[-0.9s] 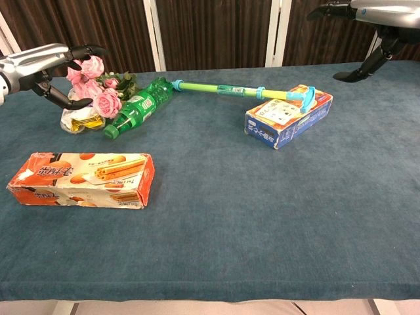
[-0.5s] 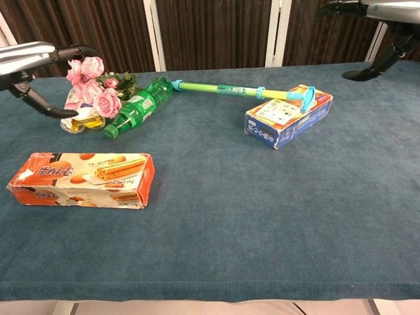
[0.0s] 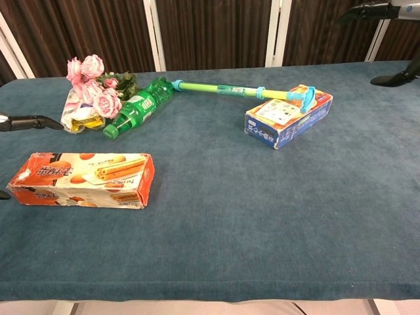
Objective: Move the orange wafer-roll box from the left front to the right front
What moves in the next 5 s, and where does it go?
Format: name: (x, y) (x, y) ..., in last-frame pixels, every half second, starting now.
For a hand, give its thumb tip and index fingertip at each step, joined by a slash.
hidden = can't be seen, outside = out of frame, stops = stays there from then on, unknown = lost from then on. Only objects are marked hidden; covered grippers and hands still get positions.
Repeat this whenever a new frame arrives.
orange wafer-roll box: (83, 180) (83, 180) (86, 178) (106, 138) (132, 109) (145, 93) (145, 89) (150, 74) (197, 61) (309, 116) (323, 182)
left robot hand: (10, 197)/(64, 128) (15, 207)/(67, 145) (30, 205)/(72, 154) (54, 170)/(86, 119) (79, 144)/(108, 89) (90, 131)/(118, 72) (88, 128)/(115, 67) (73, 111)/(92, 52) (41, 85)/(42, 35) outside outside
right robot hand: (370, 82)/(337, 22) (375, 77)/(344, 16) (374, 86)/(342, 28) (340, 101)/(309, 44) (248, 113)/(221, 51) (194, 108)/(174, 45) (186, 93)/(169, 38) (198, 74)/(183, 23) (251, 63)/(236, 12) (365, 126)/(334, 74) (379, 195)/(344, 148)

